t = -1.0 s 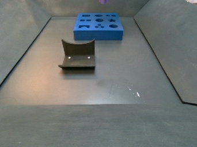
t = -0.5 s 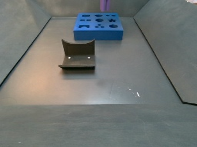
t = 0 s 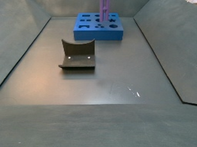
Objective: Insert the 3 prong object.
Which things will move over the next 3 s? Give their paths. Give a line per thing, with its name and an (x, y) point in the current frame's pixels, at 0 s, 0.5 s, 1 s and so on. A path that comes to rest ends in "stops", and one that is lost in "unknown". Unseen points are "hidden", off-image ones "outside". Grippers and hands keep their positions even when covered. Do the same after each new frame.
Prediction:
purple 3 prong object: (104, 10) (102, 13) (100, 13) (100, 13) (100, 13) stops

